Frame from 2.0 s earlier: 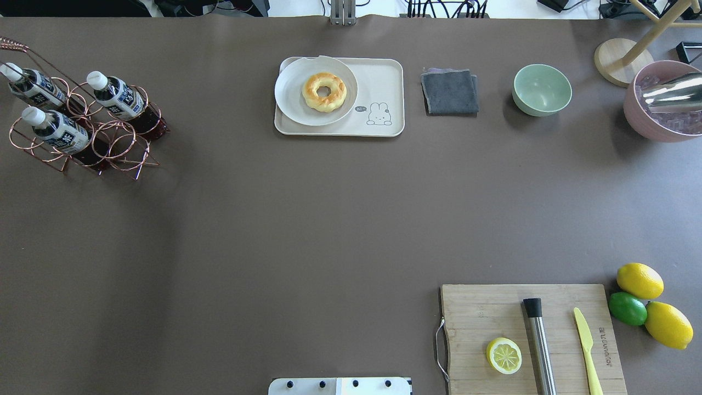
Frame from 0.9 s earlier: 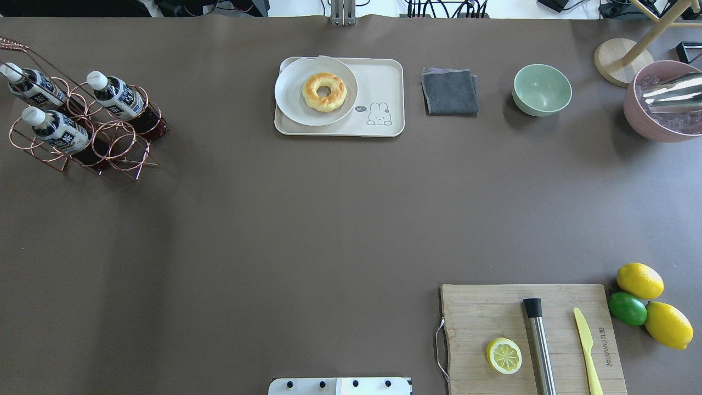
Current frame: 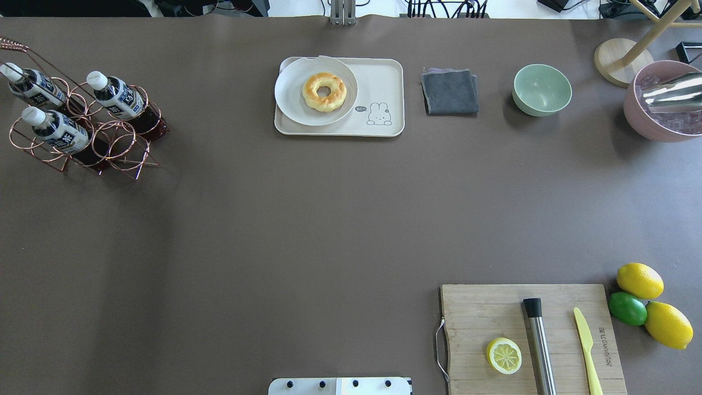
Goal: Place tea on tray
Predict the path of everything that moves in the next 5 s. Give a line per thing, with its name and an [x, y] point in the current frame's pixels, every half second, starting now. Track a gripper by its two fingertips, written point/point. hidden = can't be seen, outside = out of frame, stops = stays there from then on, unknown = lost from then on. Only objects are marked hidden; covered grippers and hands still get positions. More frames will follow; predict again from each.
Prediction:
robot's left gripper: outside outside outside outside outside outside outside/[9, 132] outside/[39, 129] [13, 118]/[46, 124] [18, 116]/[50, 122] [30, 118]/[47, 121]

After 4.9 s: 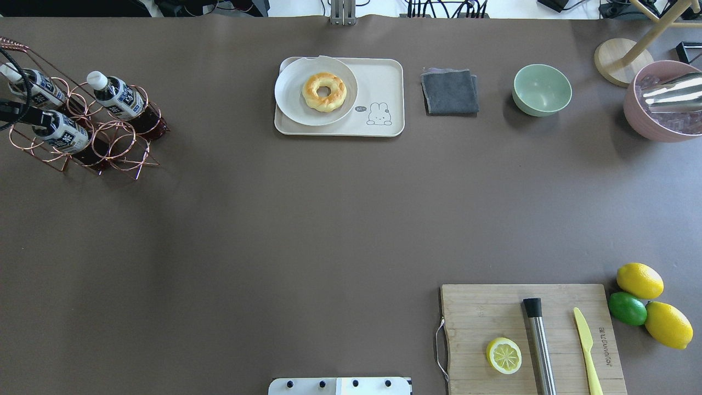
dark tea bottle with white cap: [67, 138] [66, 134] [51, 117] [47, 97] [167, 148] [256, 179] [325, 205] [340, 215] stops
robot's left gripper: [29, 118]/[47, 121] [23, 110]/[39, 112] outside [21, 74]/[43, 71] [179, 140]/[201, 137] [292, 177]/[312, 175] [321, 193]/[340, 191] [324, 196]/[342, 195] [311, 198]/[360, 195] [259, 182]/[312, 180] [175, 156]/[224, 158]
robot's right gripper: outside outside outside outside outside outside outside outside outside [655, 137]/[688, 125] [458, 148]/[503, 145]

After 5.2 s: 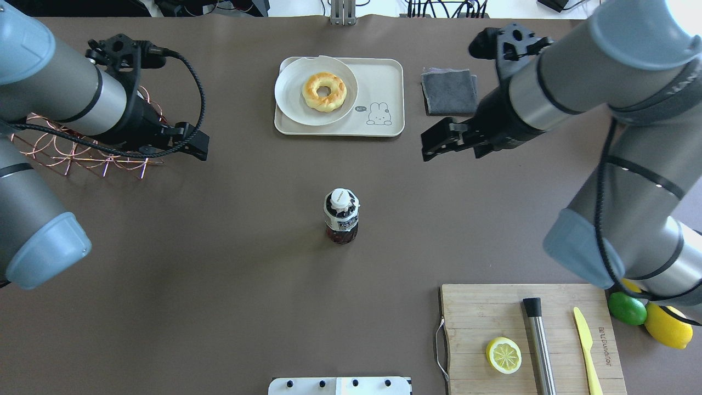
dark tea bottle with white cap: [341, 217] [341, 217] [341, 217] [341, 217] [341, 217] [341, 217] [340, 209] [354, 150] [374, 75] [382, 60] [386, 66]
robot's left gripper: [144, 148]/[191, 152] [112, 144]/[157, 147] [107, 147]/[152, 150] stops
robot's right gripper: [401, 163]/[451, 160] [329, 195]/[384, 190] [311, 199]/[362, 193] [315, 203]/[358, 197] [317, 201]/[357, 195] [319, 201]/[355, 196] [327, 176]/[346, 174] [355, 77]/[374, 76] [376, 22]/[392, 21] [378, 29]/[394, 29] [380, 39]/[396, 38]

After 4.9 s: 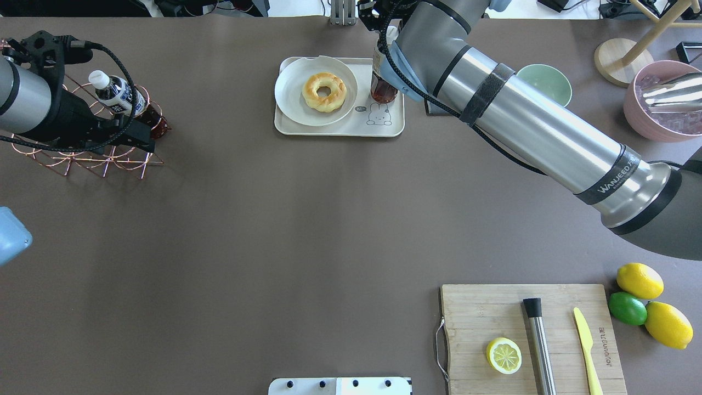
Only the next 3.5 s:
robot's left gripper: [106, 149]/[152, 147] [107, 150]/[153, 148] [56, 138]/[105, 134] outside outside outside outside outside
robot's right gripper: [381, 39]/[396, 38] [378, 42]/[395, 41] [396, 23]/[441, 20] [509, 37]/[552, 30] [633, 98]/[674, 86] outside outside outside

